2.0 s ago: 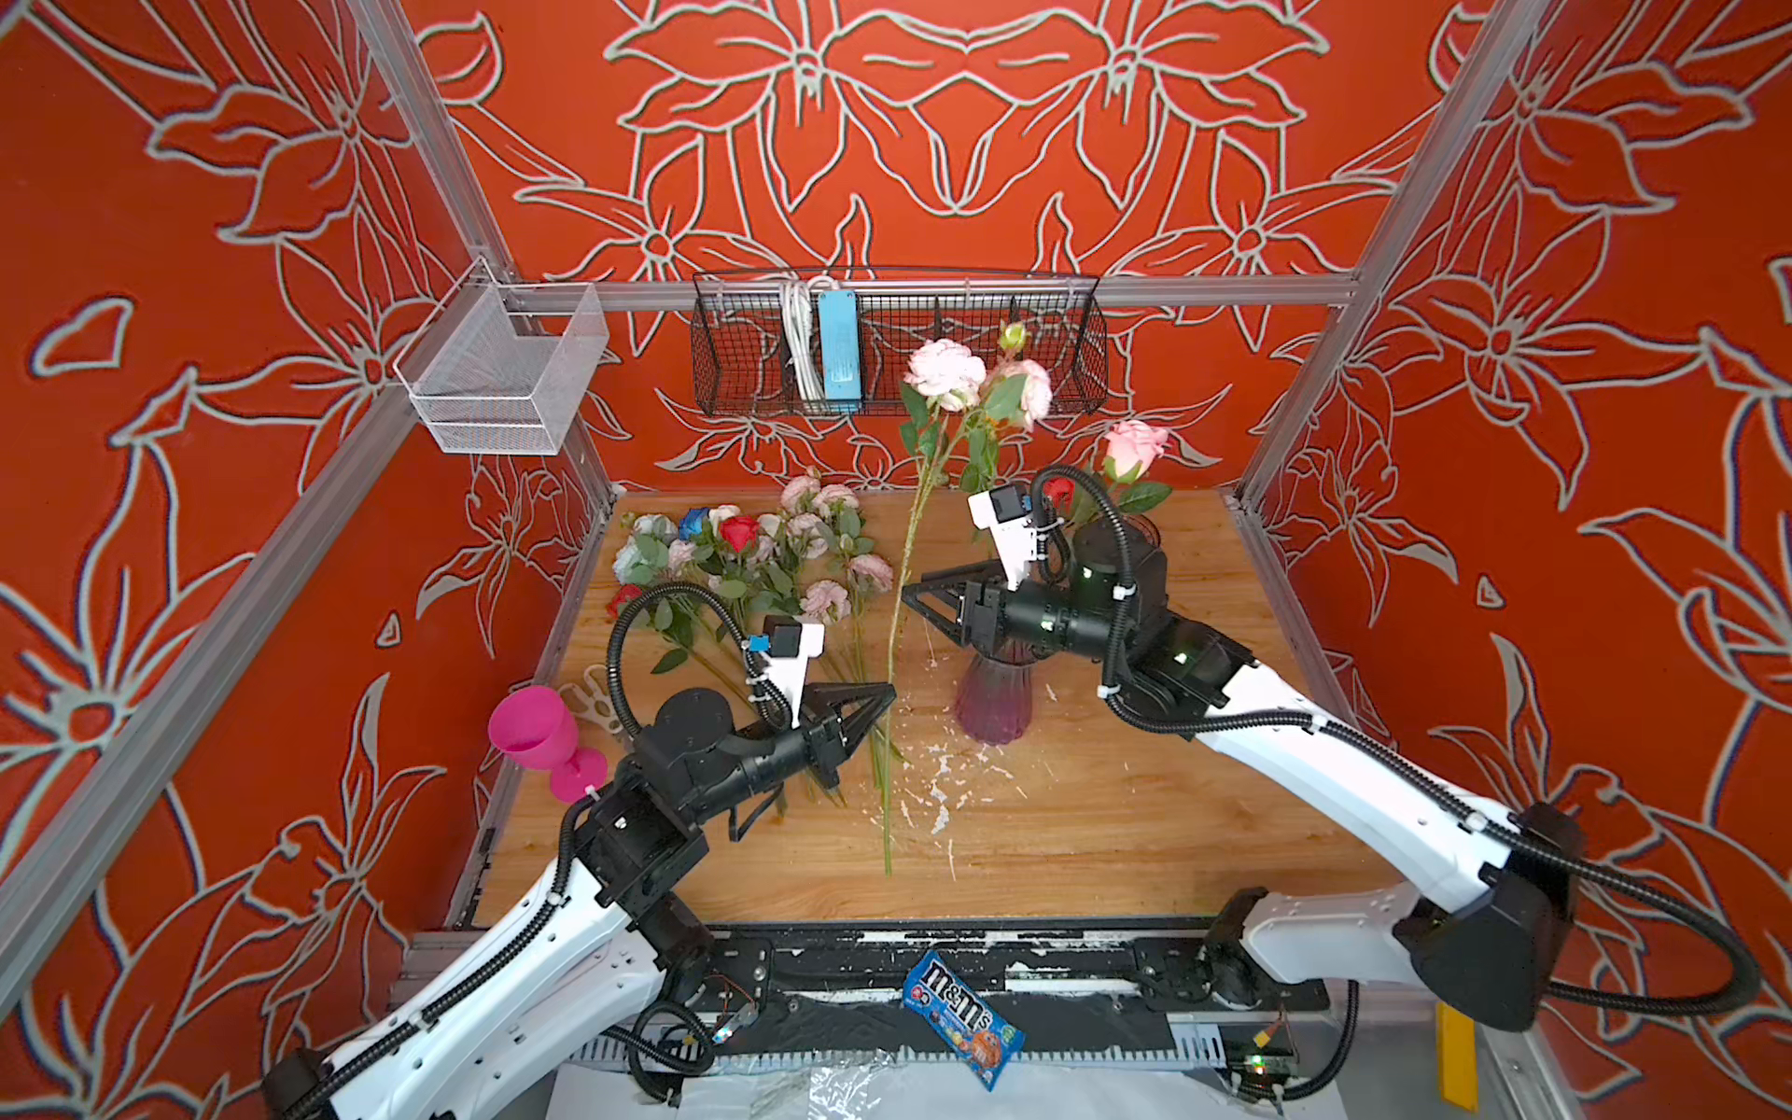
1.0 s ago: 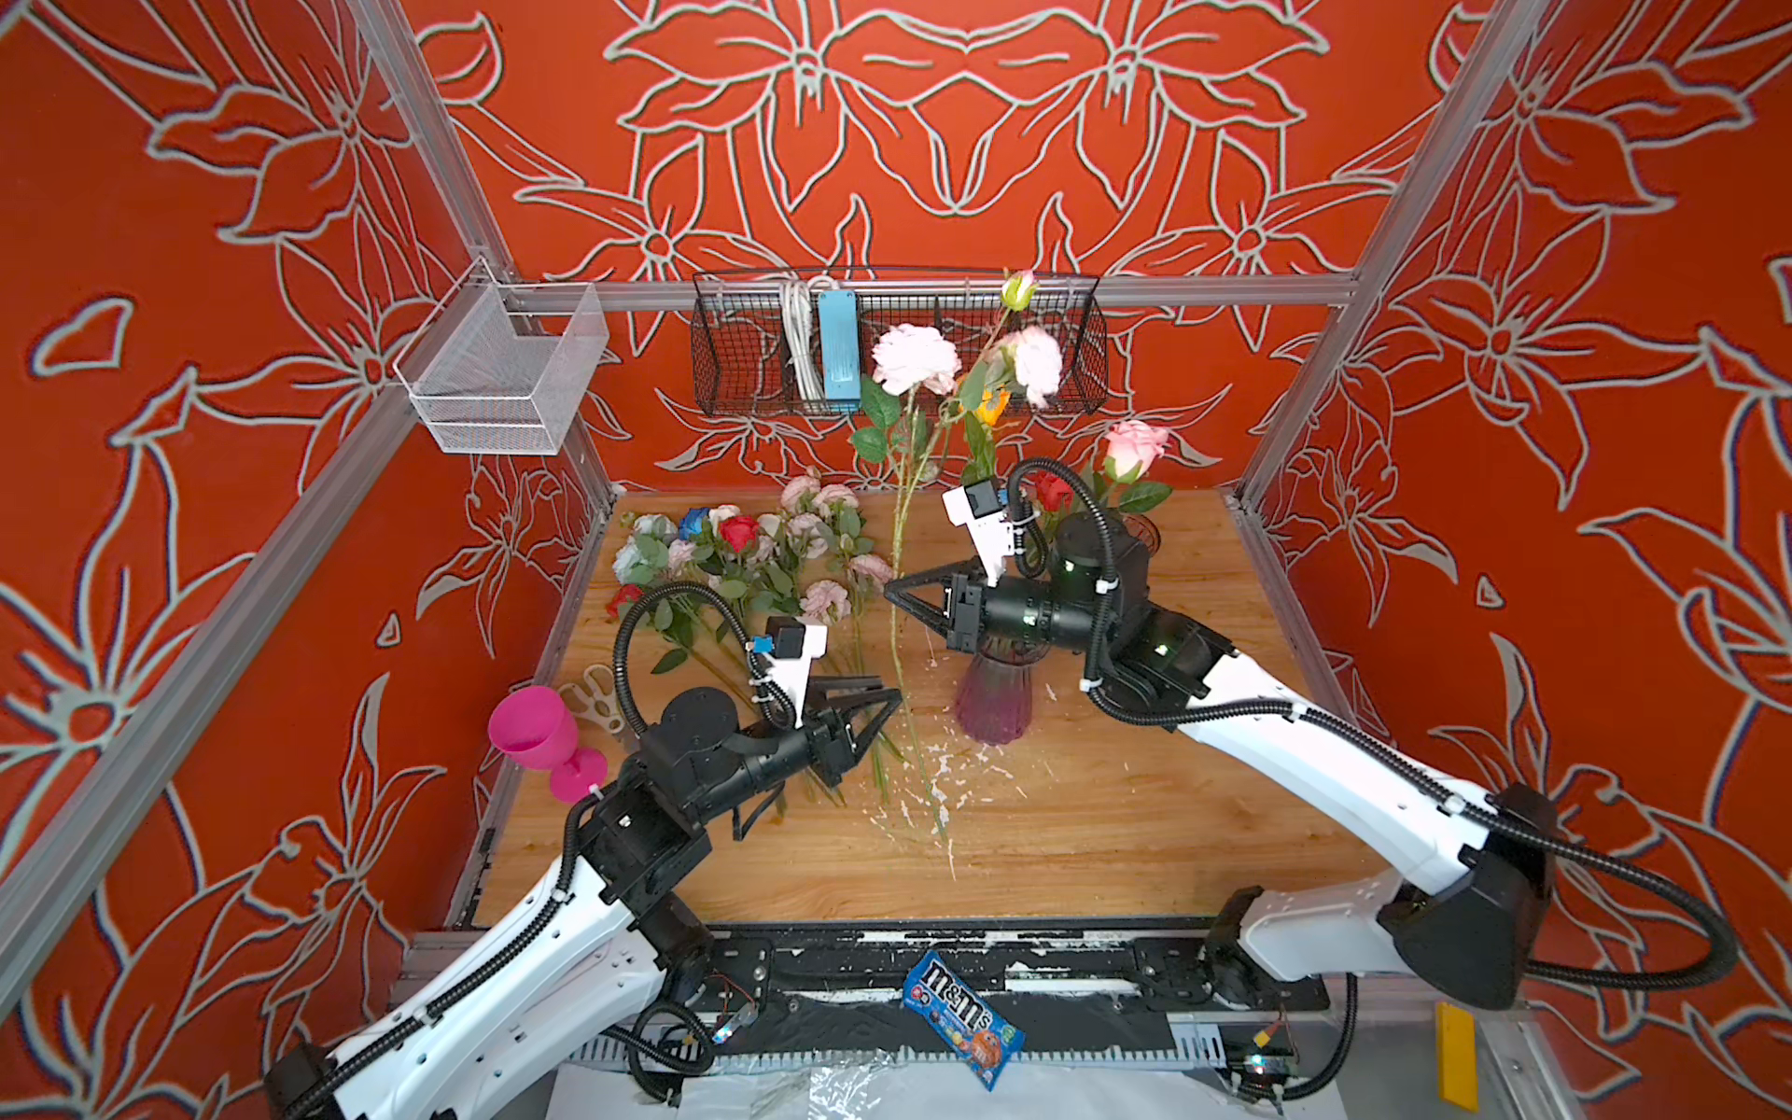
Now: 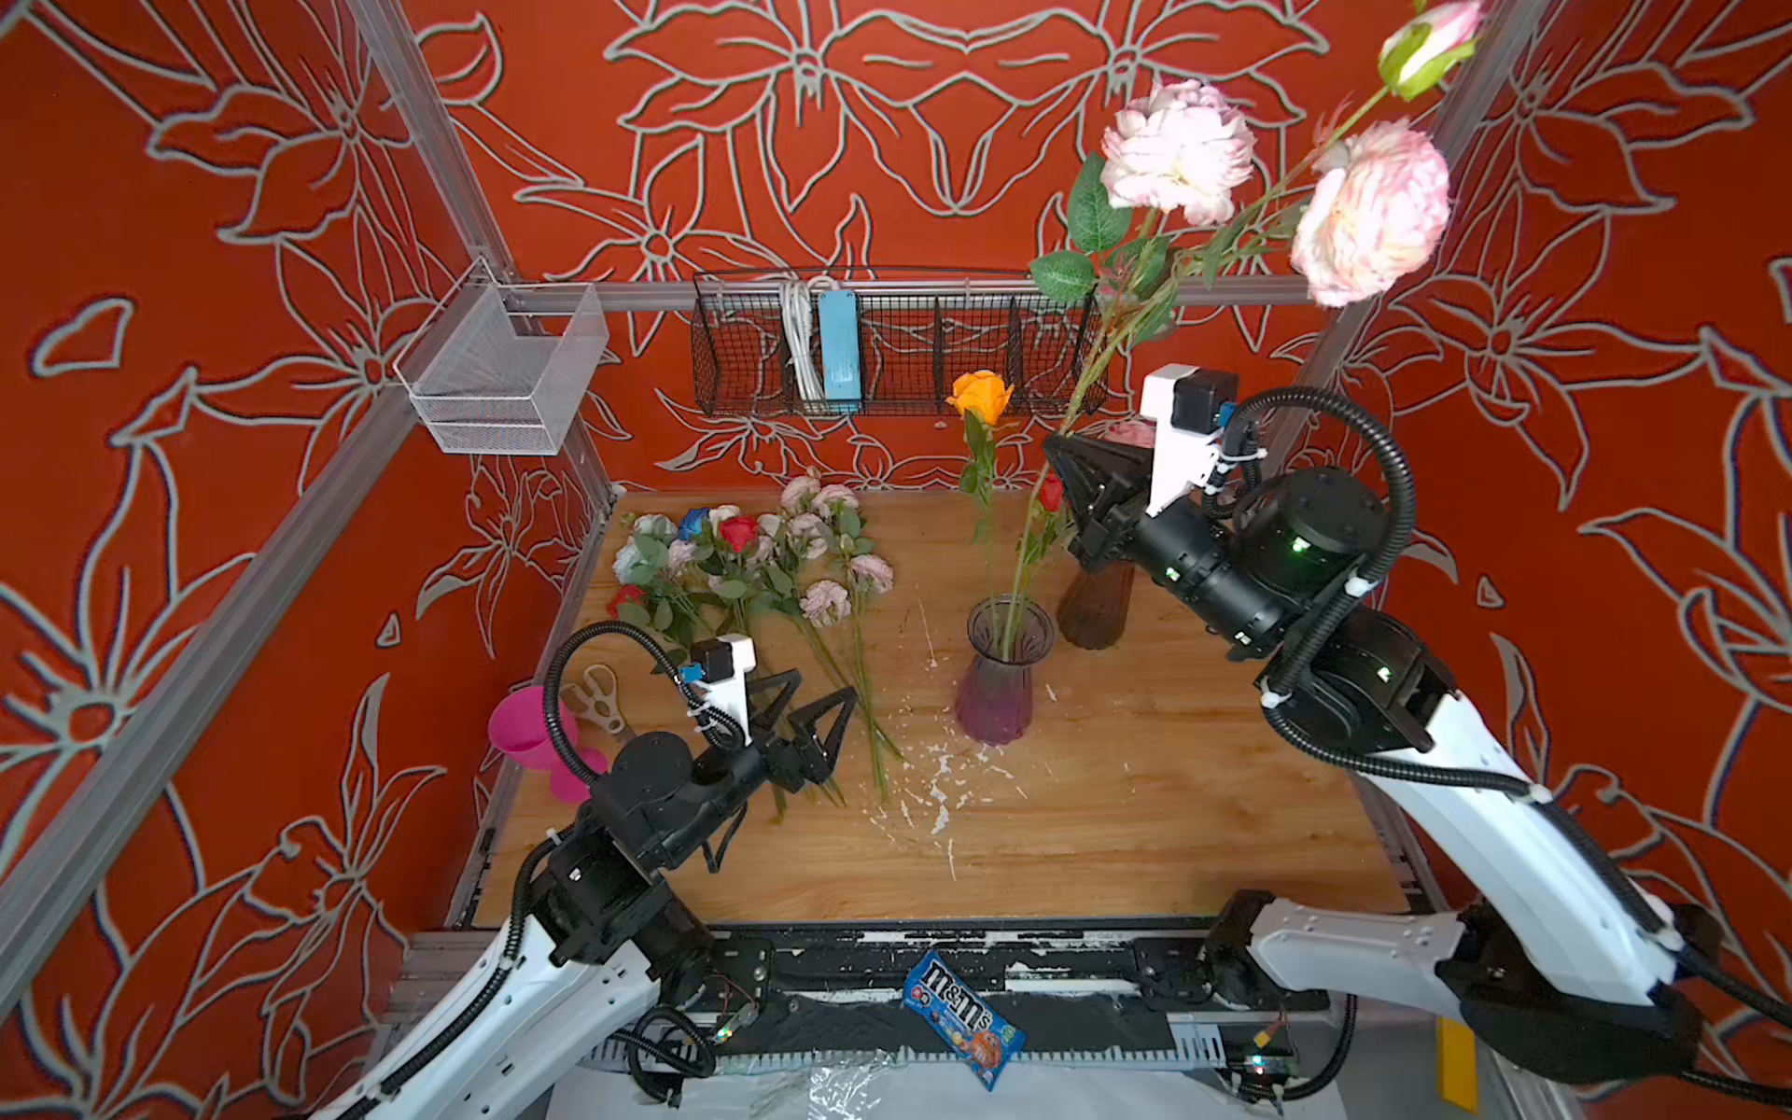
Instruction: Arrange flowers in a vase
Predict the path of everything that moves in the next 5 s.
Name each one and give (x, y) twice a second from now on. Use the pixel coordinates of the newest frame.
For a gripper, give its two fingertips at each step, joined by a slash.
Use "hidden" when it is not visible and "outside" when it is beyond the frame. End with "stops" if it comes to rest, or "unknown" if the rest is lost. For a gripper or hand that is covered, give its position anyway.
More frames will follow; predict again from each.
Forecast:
pale pink peony stem with bud: (1198, 280) (1108, 368) (1067, 442) (1042, 456) (1025, 450) stops
short pink peony stem: (848, 622) (848, 622) (848, 622) (848, 622) (848, 622) (848, 622) (848, 622) (855, 622) (862, 622) (876, 636) (893, 658)
pale pink peony stem with bud: (834, 568) (834, 568) (834, 568) (834, 568) (834, 568) (834, 568) (834, 568) (846, 568) (860, 575) (876, 584) (888, 591)
robot's left gripper: (803, 674)/(855, 692) (805, 676)/(857, 691) (814, 679)/(867, 692) (827, 677)/(882, 689) (835, 676)/(894, 680) (852, 666)/(886, 663) (854, 667)/(874, 666) (866, 681)/(869, 681) (859, 666)/(863, 666) (870, 680)/(880, 679) (867, 696)/(895, 695)
robot's right gripper: (1052, 435)/(1055, 434) (1040, 436)/(1043, 435) (1008, 548)/(1022, 544) (1037, 550)/(1057, 546) (1073, 612)/(1092, 608) (1089, 688)/(1109, 685) stops

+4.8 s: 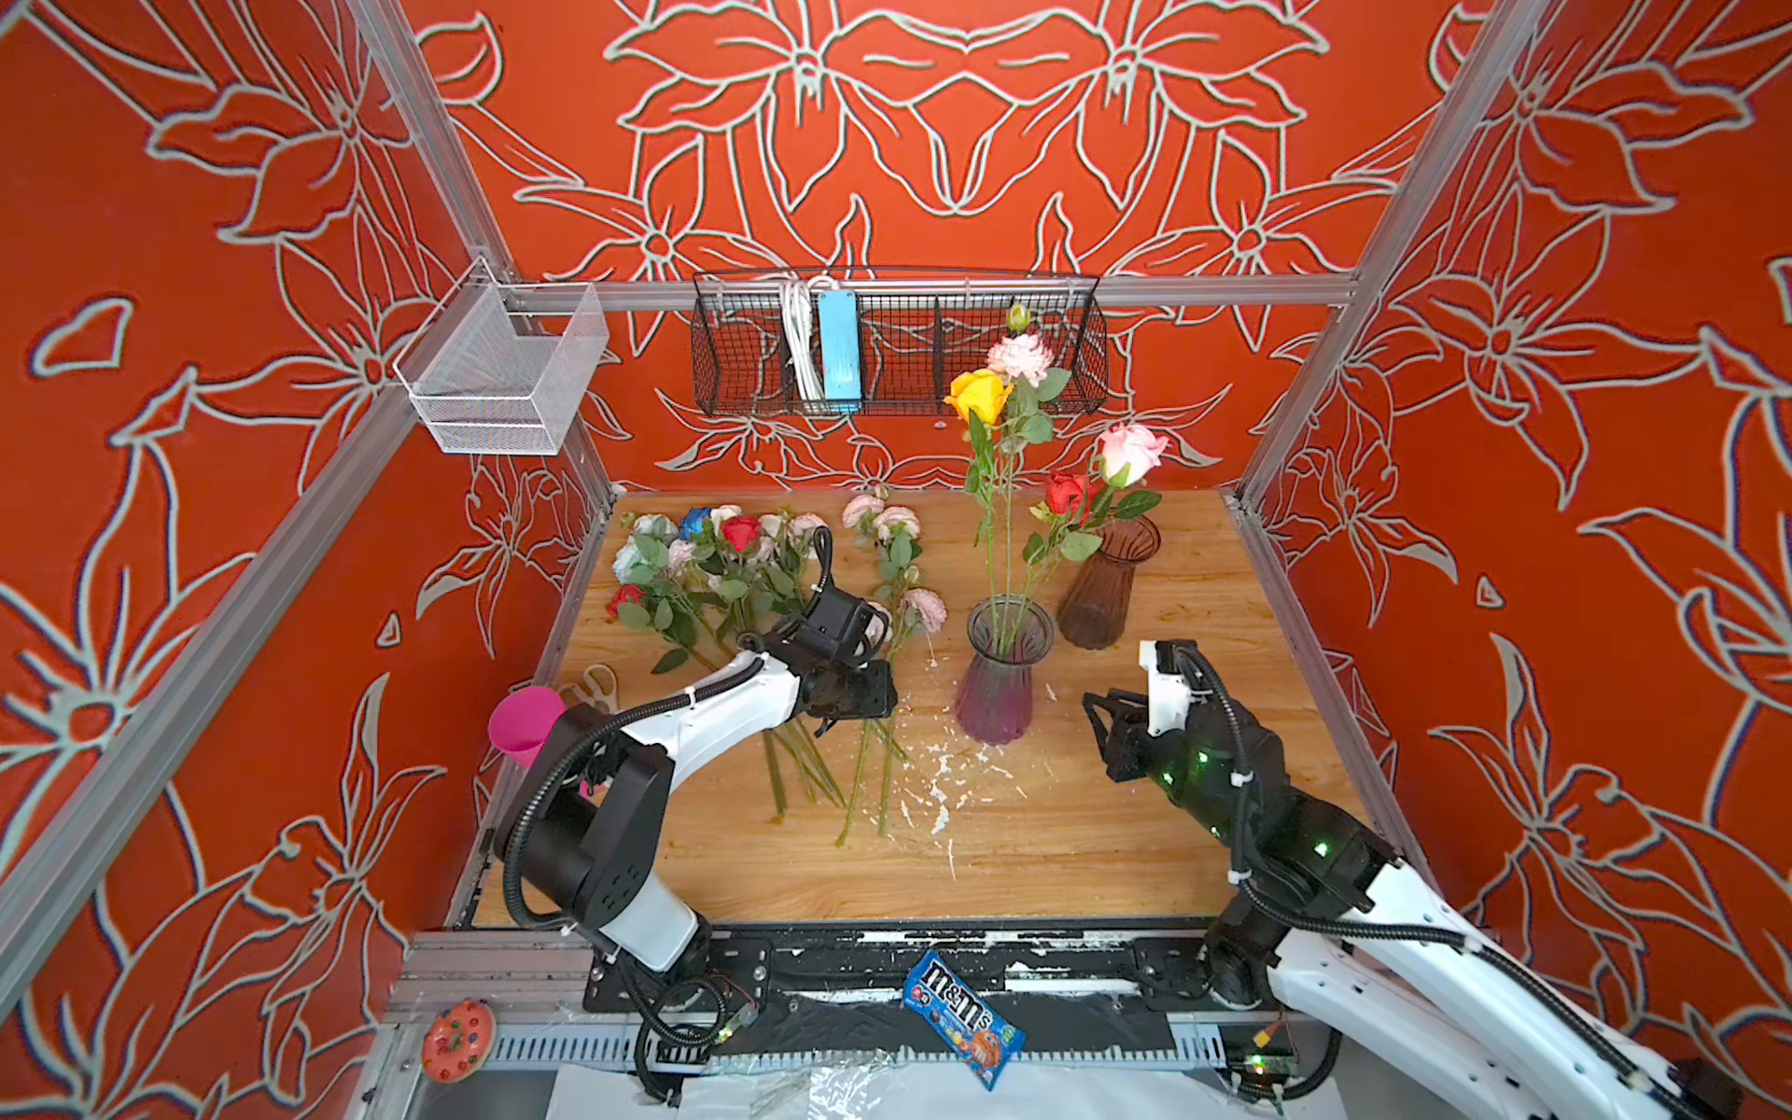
short pink peony stem: (893, 658) (892, 657) (881, 636) (866, 588) (862, 535) (945, 479) (1021, 439) (1090, 416) (1107, 432) (1059, 511) (1015, 539)
robot's left gripper: (870, 700)/(896, 699) (862, 706)/(886, 707) (871, 690)/(875, 691) (855, 664)/(858, 664) (864, 623)/(867, 624) (939, 574)/(941, 575) (1005, 557)/(1007, 558) (1058, 527)/(1060, 529) (1087, 503)/(1089, 505) (1044, 566)/(1051, 571) (984, 564)/(1035, 588)

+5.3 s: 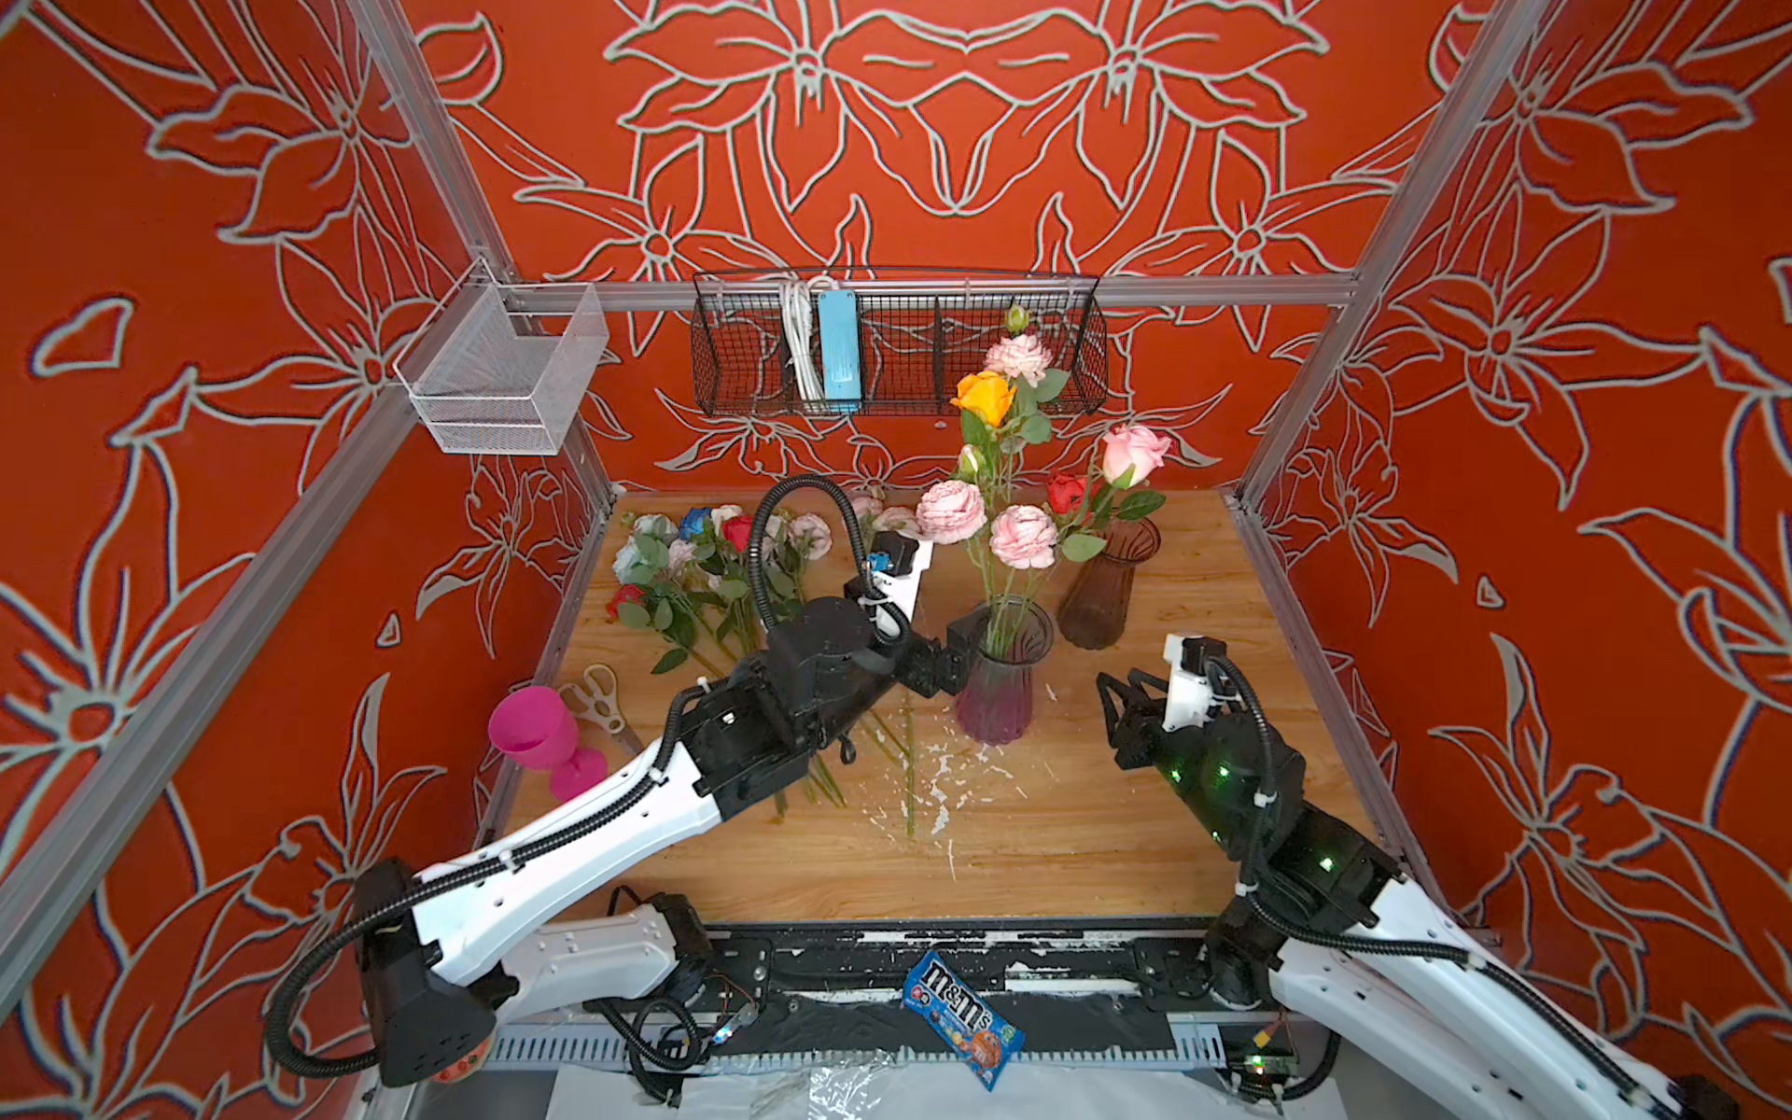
pale pink peony stem with bud: (896, 591) (896, 591) (896, 591) (896, 591) (892, 588) (874, 575) (805, 592) (762, 527) (820, 414) (939, 405) (1006, 404)
robot's left gripper: (919, 579)/(988, 613) (858, 616)/(932, 650) (806, 675)/(874, 685) (878, 654)/(931, 651) (896, 664)/(912, 663) (889, 663)/(892, 663) (839, 694)/(842, 694) (796, 675)/(798, 675) (859, 616)/(861, 618) (941, 635)/(943, 638) (968, 619)/(970, 622)
robot's right gripper: (1099, 675)/(1127, 673) (1096, 676)/(1124, 674) (1090, 677)/(1118, 675) (1089, 677)/(1118, 675) (1093, 676)/(1122, 674) (1101, 676)/(1130, 675) (1101, 677)/(1129, 675) (1083, 662)/(1113, 658) (1039, 638)/(1075, 622) (993, 608)/(1012, 579) (973, 585)/(983, 563)

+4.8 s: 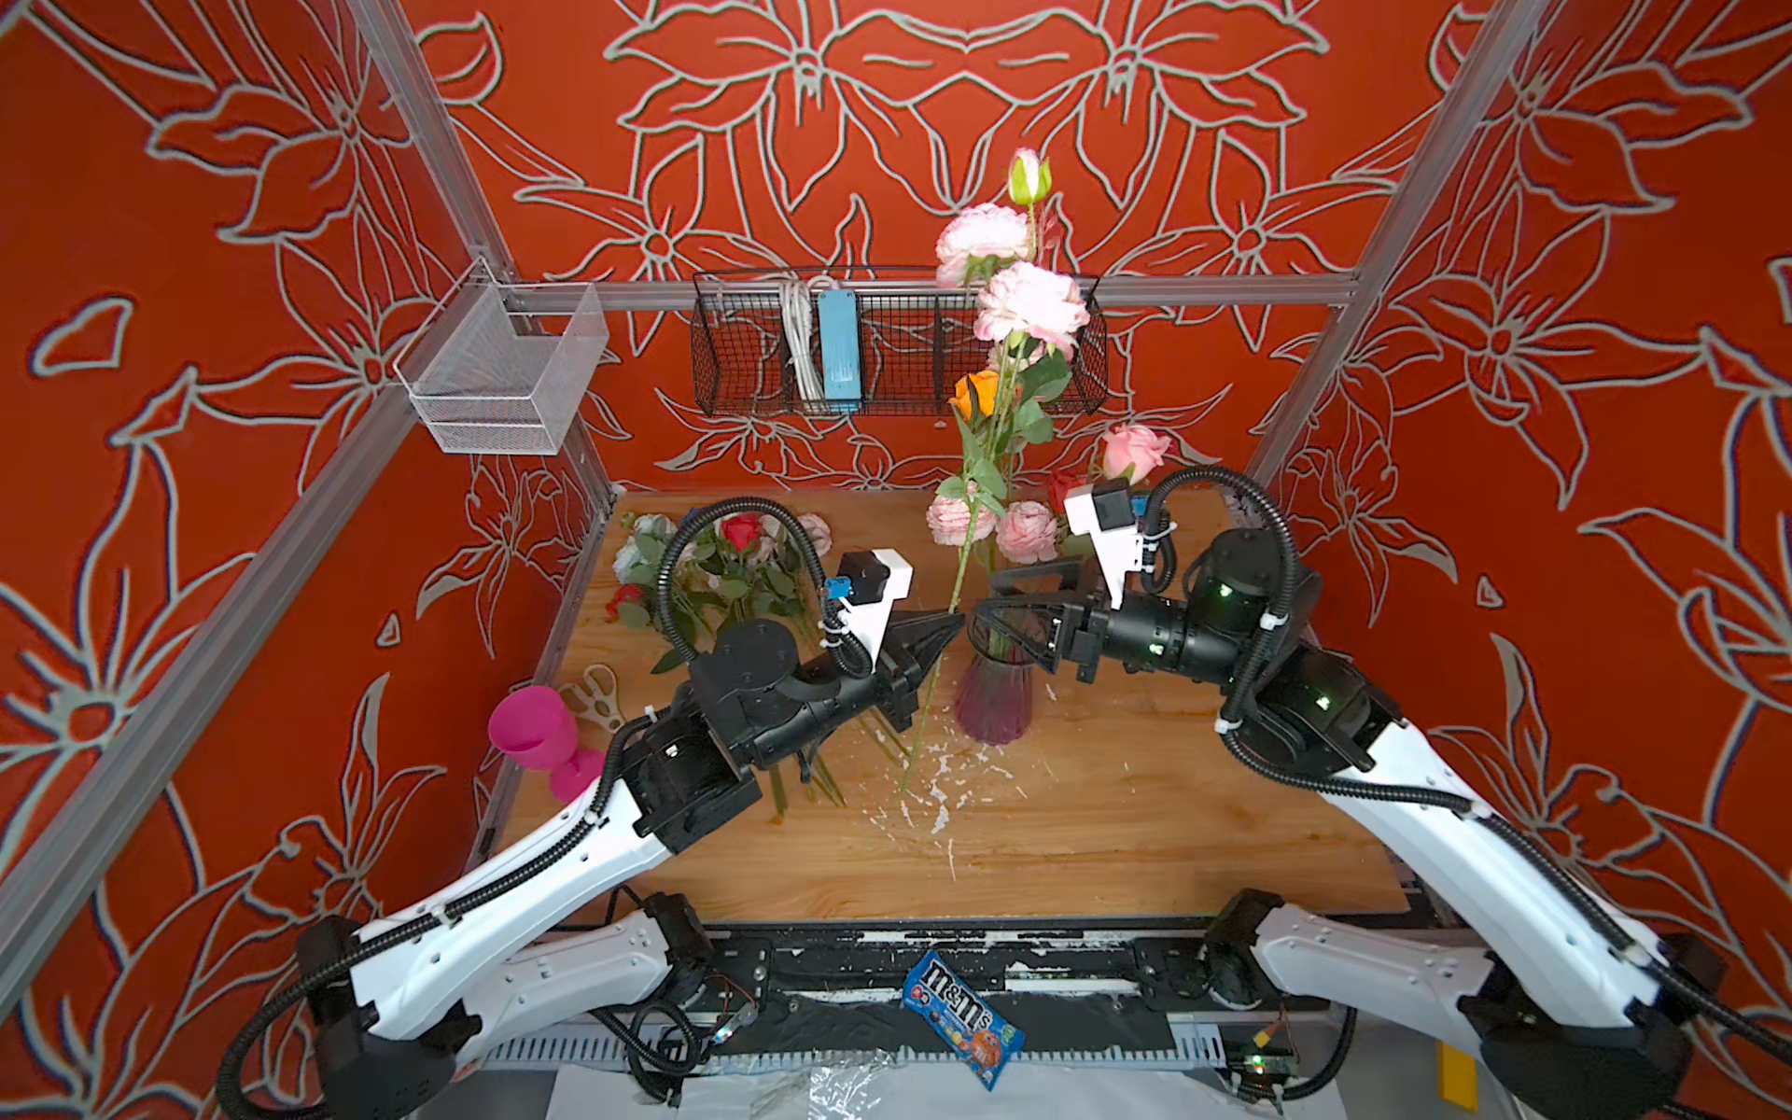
pale pink peony stem with bud: (1002, 400) (1010, 408) (1112, 352) (1221, 292) (1266, 276) (1182, 349) (1098, 422) (1058, 456) stops
robot's left gripper: (961, 618)/(964, 620) (970, 621)/(972, 623) (967, 604)/(997, 634) (855, 604)/(917, 645) (825, 627)/(889, 659) (827, 642)/(891, 670) (833, 644)/(899, 669) (764, 639)/(824, 626) (766, 647)/(797, 634) (818, 625)/(837, 617) (816, 633)/(832, 626)
robot's right gripper: (977, 605)/(989, 580) (963, 573)/(971, 558) (965, 559)/(965, 558) (1079, 502)/(1081, 501) (1102, 433)/(1105, 432) (1031, 548)/(1044, 544) (1054, 559)/(1078, 552) (1094, 601)/(1117, 594) (1083, 649)/(1106, 643) stops

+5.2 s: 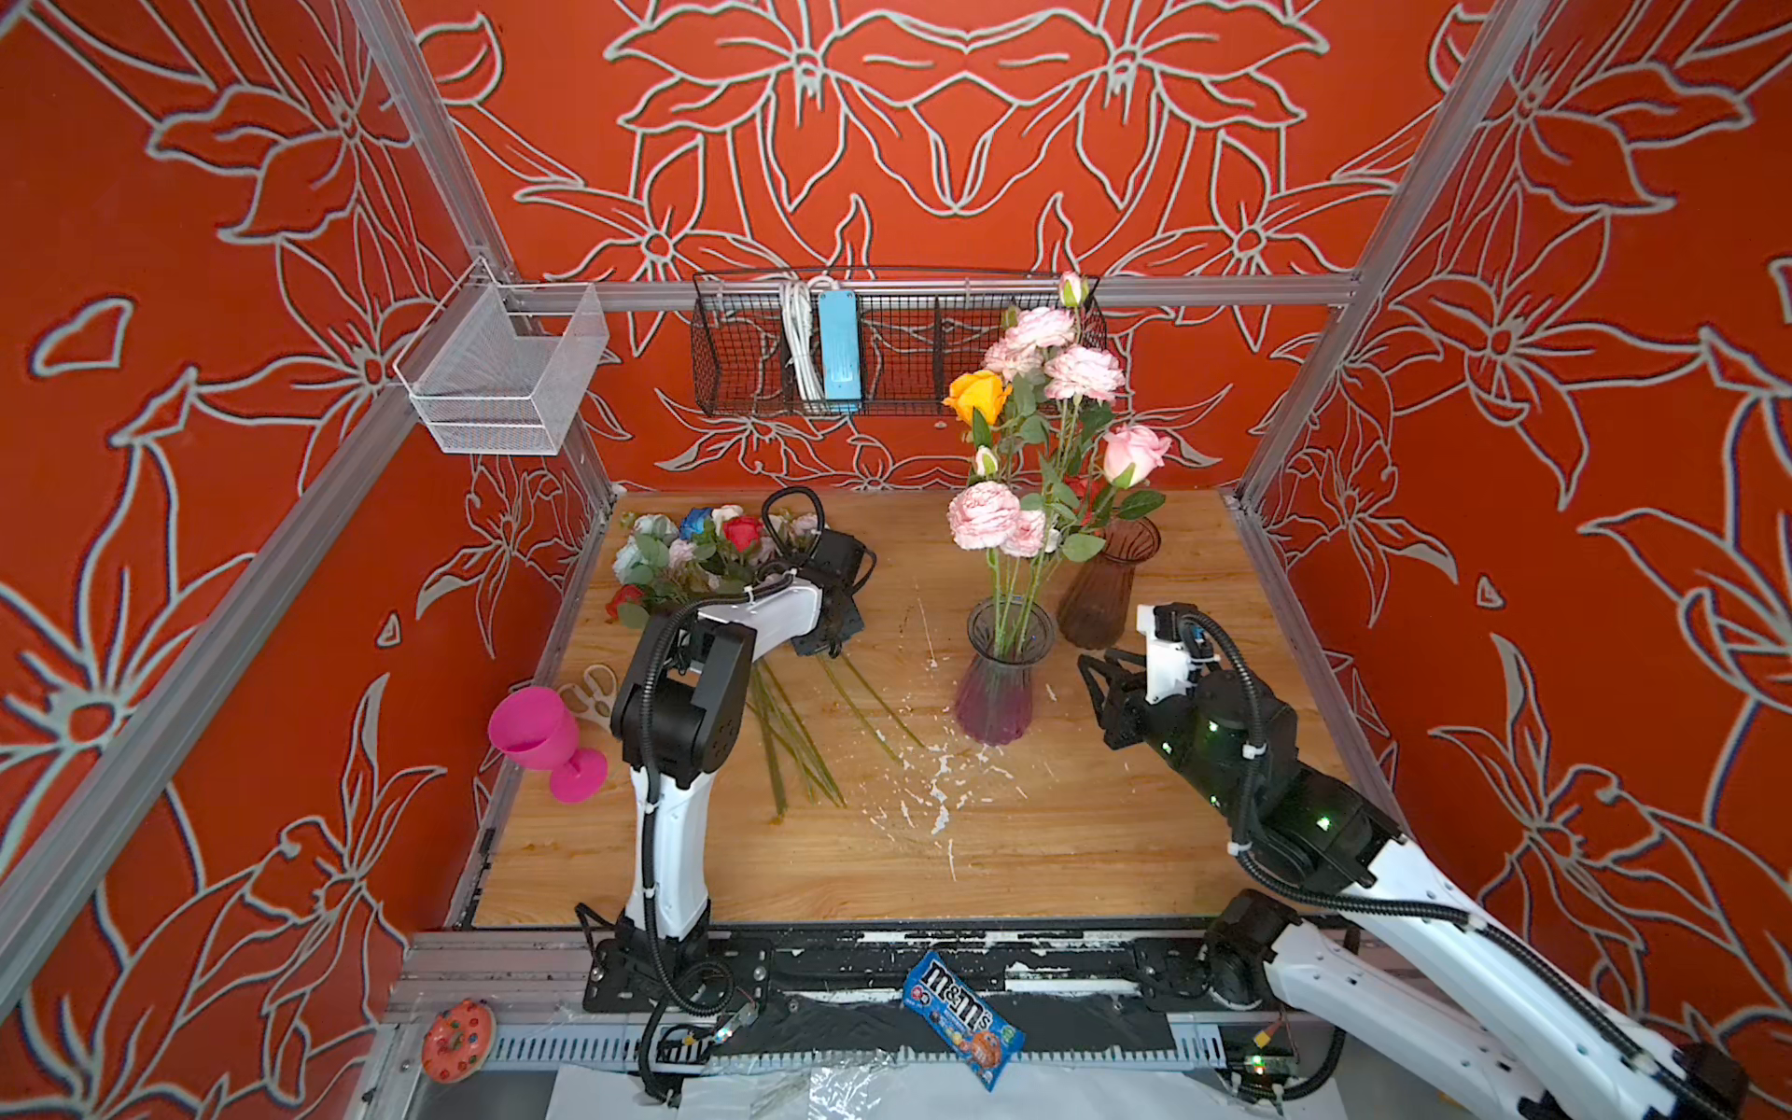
white rose: (812, 602) (852, 605) (838, 587) (890, 554) (1002, 525) (1055, 496) (1180, 405) (1177, 389) (1111, 473) (1084, 511) (1090, 508)
small dusty pink flower sprig: (804, 585) (849, 582) stops
robot's left gripper: (822, 633)/(831, 629) (867, 614)/(869, 614) (836, 630)/(838, 630) (860, 657)/(862, 658) (973, 634)/(975, 636) (984, 633)/(1000, 649) (864, 629)/(921, 664) (831, 640)/(890, 669) (837, 645)/(899, 671) (846, 653)/(909, 676) (835, 684)/(898, 696)
robot's right gripper: (1081, 655)/(1104, 650) (1082, 655)/(1105, 650) (1084, 655)/(1108, 650) (1030, 638)/(1051, 624) (972, 623)/(984, 605) (971, 608)/(971, 607) (1083, 500)/(1084, 498) (1056, 456)/(1058, 455) (1025, 539)/(1057, 530) (1088, 572)/(1135, 562) (1101, 674)/(1144, 669)

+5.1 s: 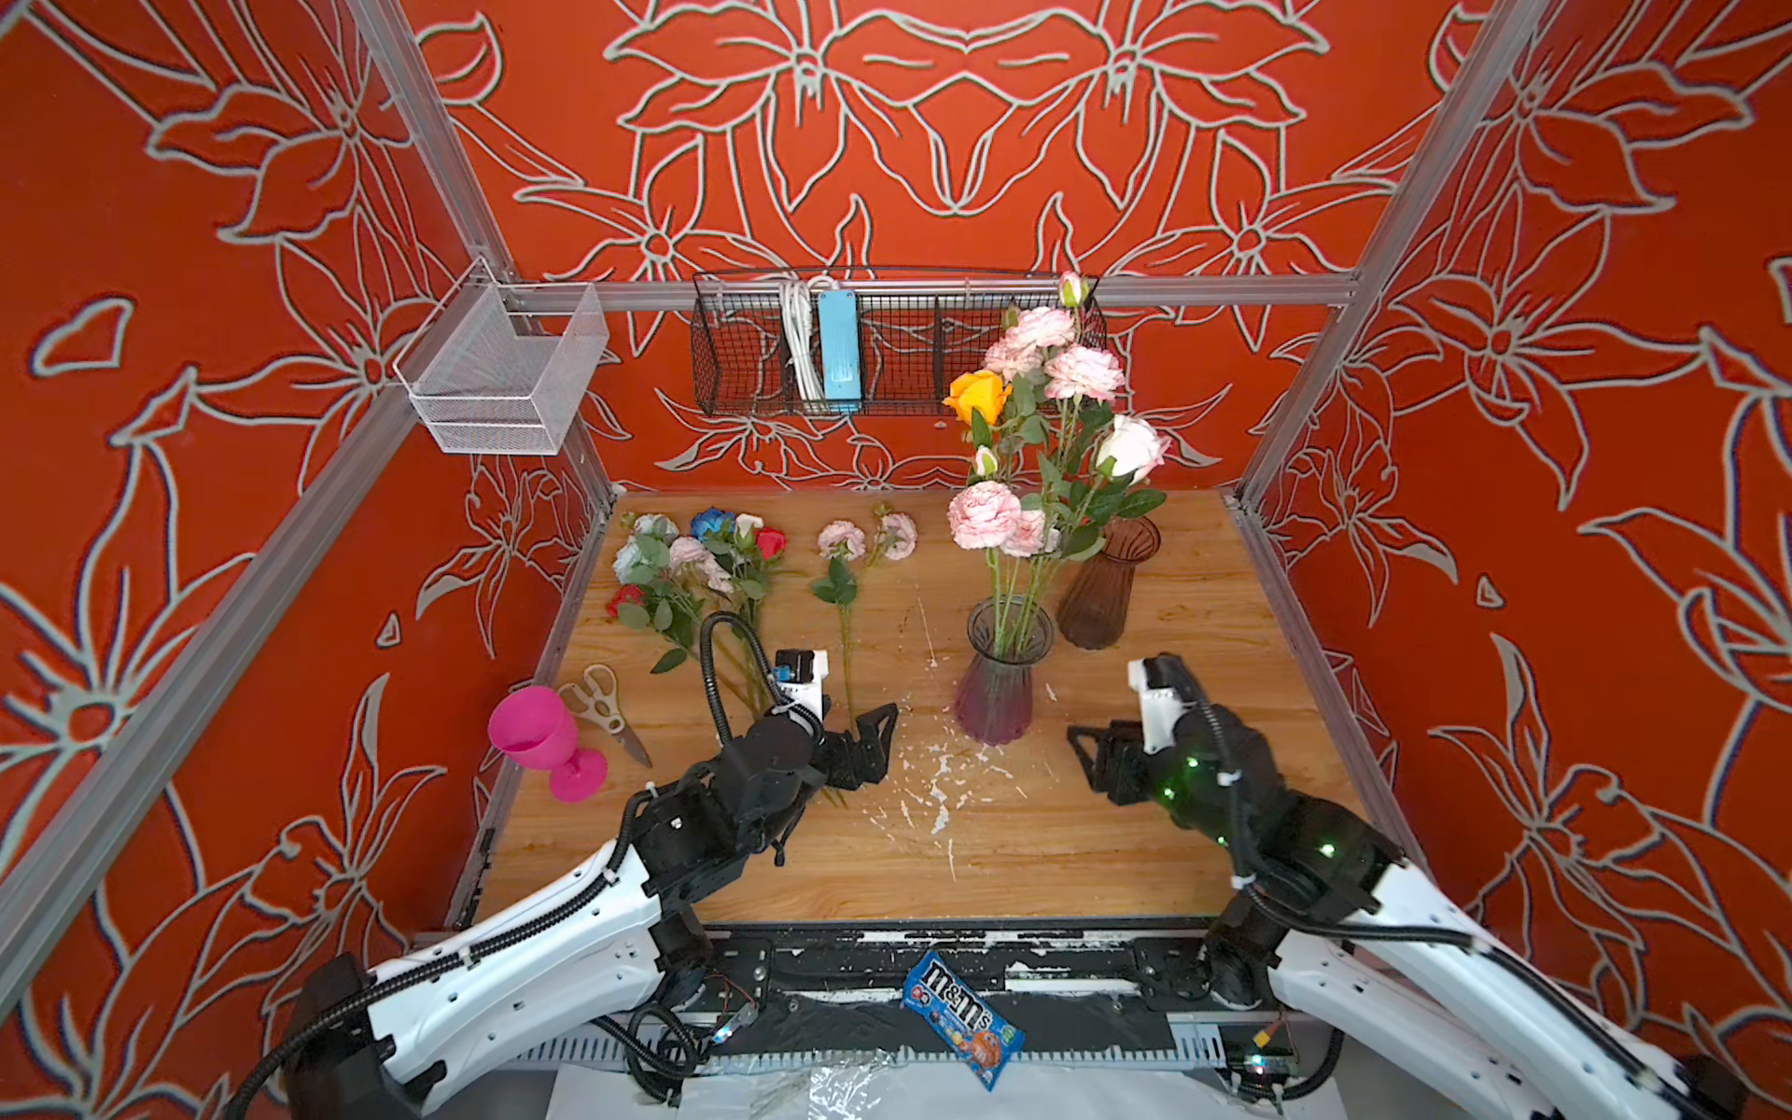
pale pink peony stem with bud: (1014, 454) (1014, 454) (1014, 454) (1009, 431) (1001, 403) (995, 389) stops
short pink peony stem: (997, 549) (997, 549) (997, 549) (992, 524) (982, 491) (975, 473) stops
pale pink peony stem with bud: (1058, 456) (1058, 456) (1058, 456) (1052, 434) (1052, 408) (1048, 394) stops
white rose: (1092, 507) (1092, 507) (1092, 507) (1085, 484) (1075, 463) (1066, 446) stops
purple glass vase: (1000, 672) (1000, 672) (1000, 672) (993, 645) (976, 612) (967, 594) stops
yellow rose: (983, 470) (983, 470) (983, 470) (978, 446) (975, 417) (968, 403) stops
robot's right gripper: (1066, 728)/(1104, 725) (1010, 752)/(1039, 758) (991, 730)/(1019, 737) (990, 702)/(1020, 712) (961, 658)/(989, 667) (950, 647)/(977, 656) (953, 642)/(982, 651) (1029, 654)/(1064, 661) (1143, 519)/(1197, 534) (1153, 515)/(1195, 529) (1138, 530)/(1162, 538)

